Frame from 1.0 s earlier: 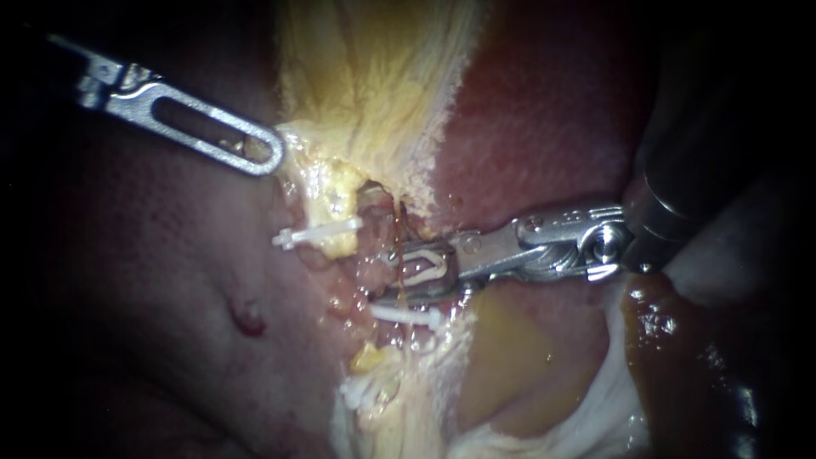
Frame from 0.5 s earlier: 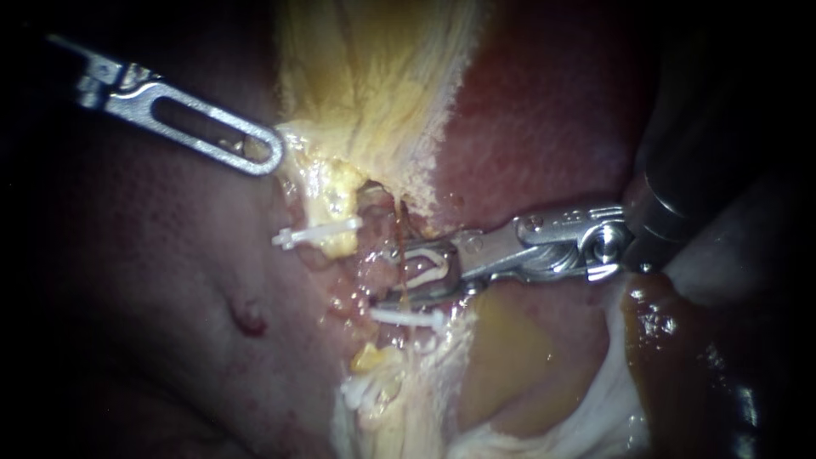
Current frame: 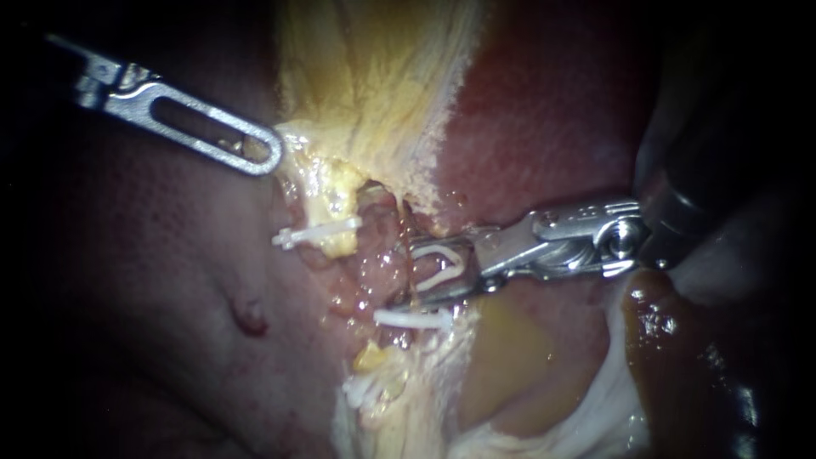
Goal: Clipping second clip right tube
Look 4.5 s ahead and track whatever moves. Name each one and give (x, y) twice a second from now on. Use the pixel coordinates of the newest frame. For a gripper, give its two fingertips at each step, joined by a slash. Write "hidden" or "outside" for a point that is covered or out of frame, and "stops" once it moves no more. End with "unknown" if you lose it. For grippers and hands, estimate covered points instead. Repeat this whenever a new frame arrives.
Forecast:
white V-shaped surgical clip: (431, 270) (468, 261) (478, 260) (468, 262) (432, 279) (415, 289) (407, 299) (409, 314) (413, 333) (412, 329)
white locked surgical clip: (413, 319) (407, 319) (408, 317) (405, 317) (404, 318) (404, 321) (403, 323) (403, 328) (401, 340) (401, 341)
right gripper: (399, 250)/(386, 310) (435, 242)/(426, 300) (441, 239)/(435, 299) (429, 241)/(425, 303) (397, 255)/(393, 319) (375, 267)/(376, 329) (367, 282)/(372, 342) (367, 298)/(376, 357) (369, 317)/(382, 376) (366, 324)/(376, 364)

